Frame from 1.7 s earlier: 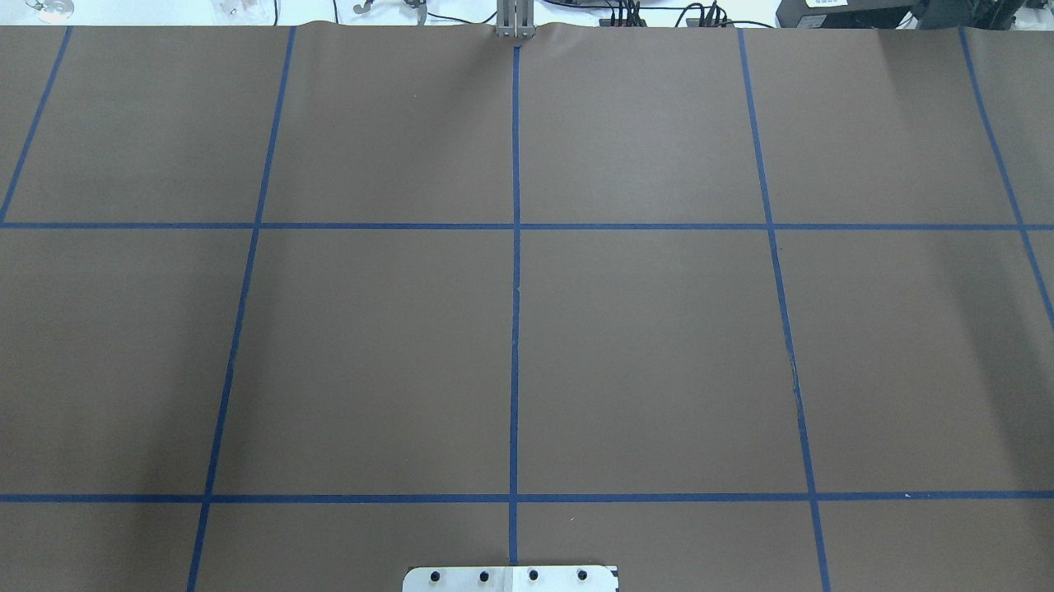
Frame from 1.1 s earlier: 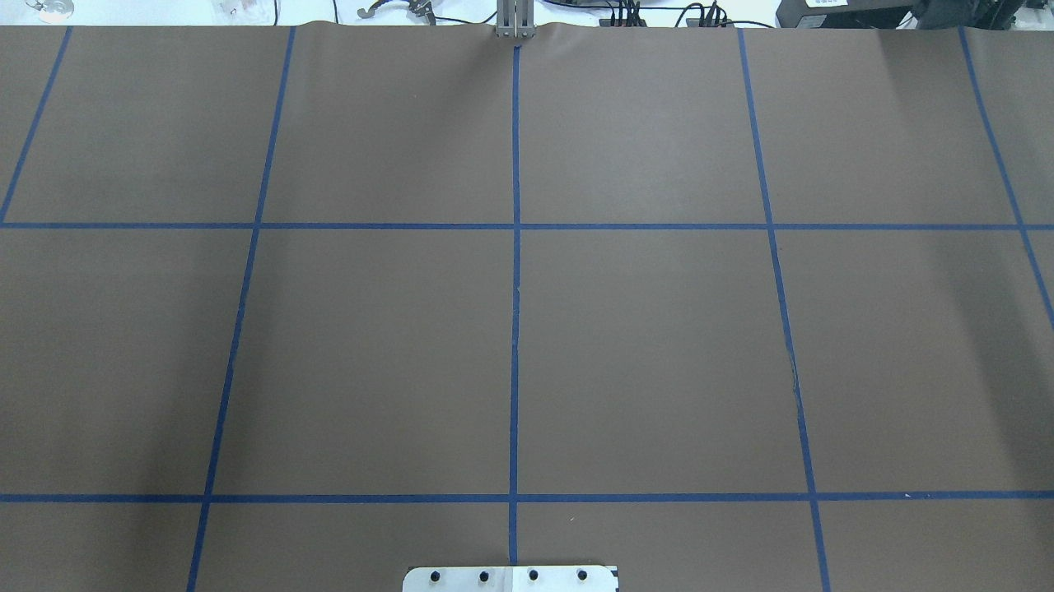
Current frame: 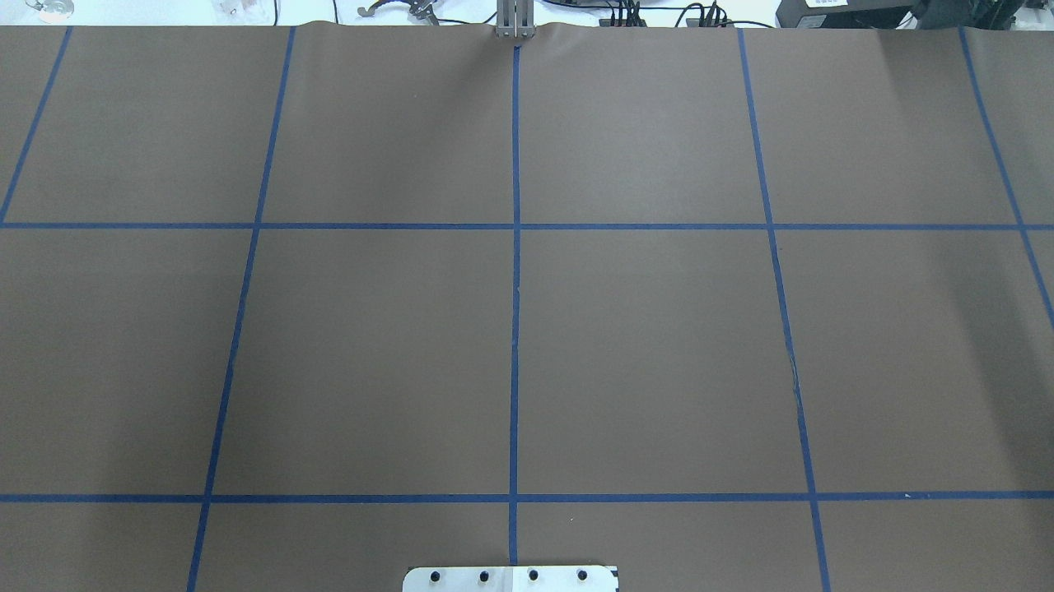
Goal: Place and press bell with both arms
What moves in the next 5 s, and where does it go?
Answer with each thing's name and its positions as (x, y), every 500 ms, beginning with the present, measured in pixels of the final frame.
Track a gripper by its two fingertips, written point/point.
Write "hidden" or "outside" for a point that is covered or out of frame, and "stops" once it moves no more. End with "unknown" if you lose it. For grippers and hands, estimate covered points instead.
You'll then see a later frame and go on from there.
robot's right gripper: outside outside (1021, 200)/outside (953, 183)/(1005, 157) (921, 182)/(972, 157) (898, 185)/(948, 163) (890, 179)/(939, 157) stops

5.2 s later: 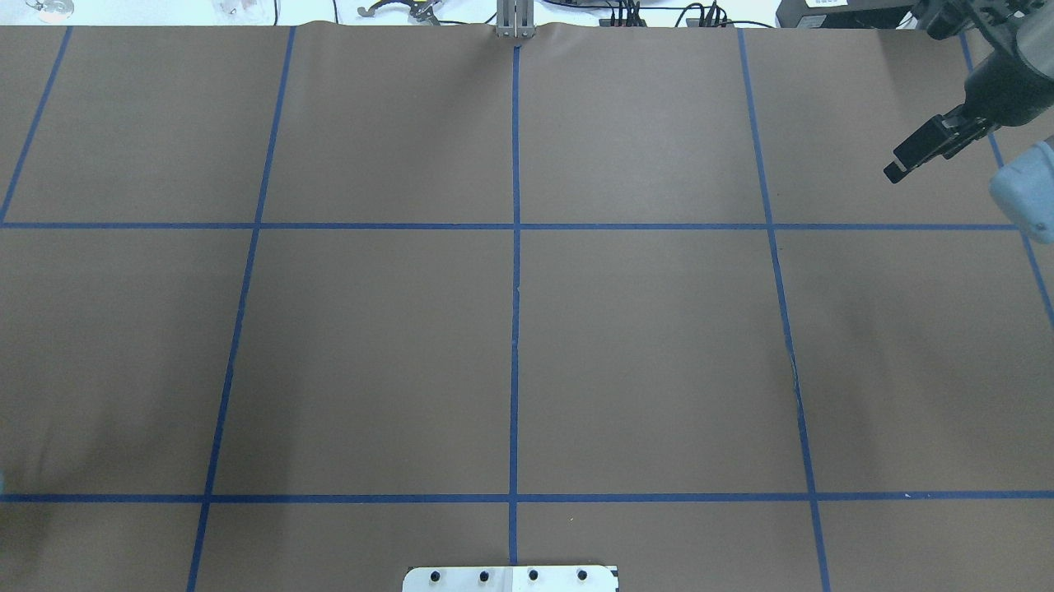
light blue bell: hidden hidden hidden hidden hidden (481, 201) (504, 203) hidden hidden hidden hidden
robot's left gripper: outside outside outside (99, 271)/(152, 241) (291, 202)/(343, 185) (434, 190)/(479, 185) (490, 187)/(531, 187) (495, 193)/(534, 194) (497, 205)/(536, 207) (495, 209)/(550, 212) (501, 178)/(560, 179)
robot's right gripper: (889, 179)/(938, 157) (887, 179)/(937, 158) (841, 180)/(893, 167) (798, 173)/(820, 170) (785, 167)/(785, 167) (777, 171)/(777, 171) (777, 172)/(777, 172) (754, 175)/(754, 175) (742, 178)/(742, 178) (734, 175)/(734, 175) (721, 169)/(721, 169)

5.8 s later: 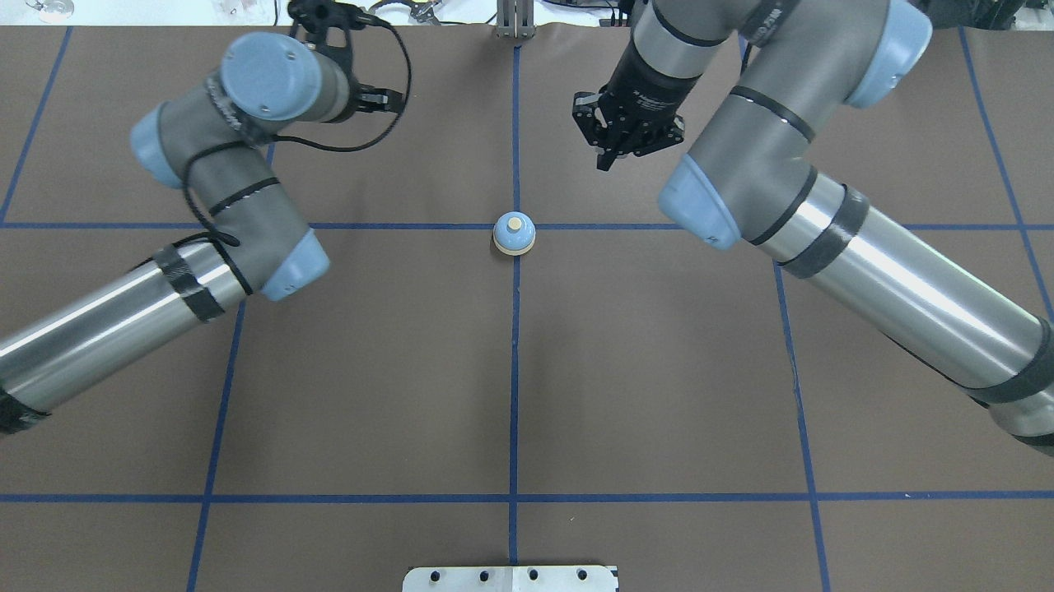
robot's left gripper: (331, 97)/(390, 106) (204, 116)/(264, 130) (155, 128)/(217, 144) (149, 132)/(212, 148) (148, 132)/(211, 148) (147, 133)/(210, 149) (145, 134)/(208, 150) (144, 134)/(207, 150) (144, 134)/(207, 150) (118, 143)/(181, 159) outside/(65, 152)
robot's right gripper: (605, 165)/(605, 165) (532, 177)/(532, 177) (517, 201)/(517, 201) (516, 215)/(516, 215) (517, 219)/(517, 219) (518, 219)/(518, 219) (518, 224)/(518, 224) (519, 226)/(519, 226) (510, 207)/(510, 207) (553, 185)/(561, 185) (701, 167)/(751, 158)

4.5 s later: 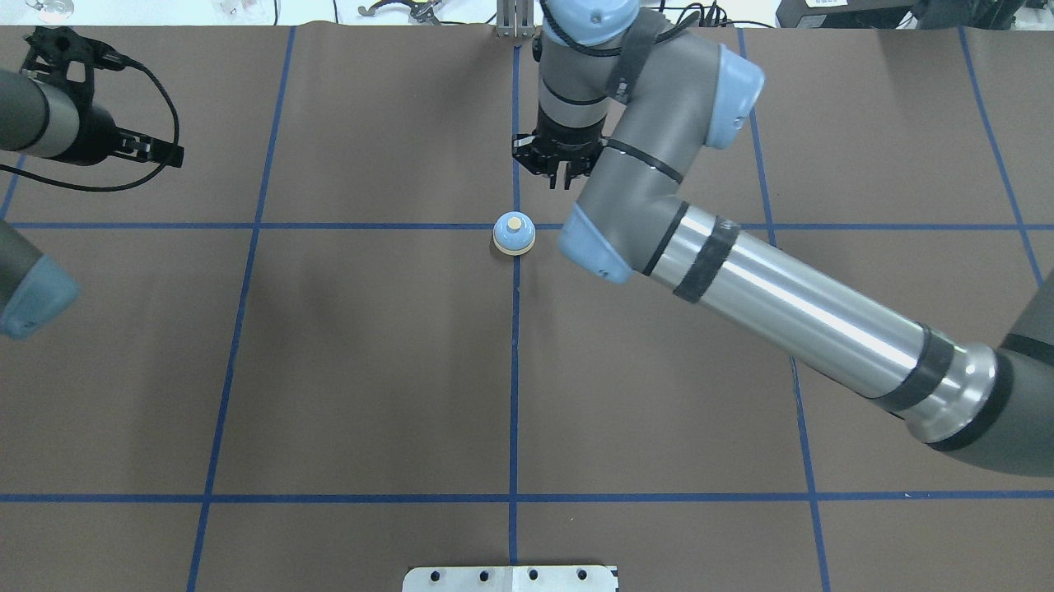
robot's left gripper: (115, 143)/(178, 159) outside/(61, 152) outside outside outside outside outside outside outside outside outside
robot's right gripper: (557, 184)/(566, 184) (708, 167)/(758, 157) (909, 178)/(969, 160) outside outside outside outside stops

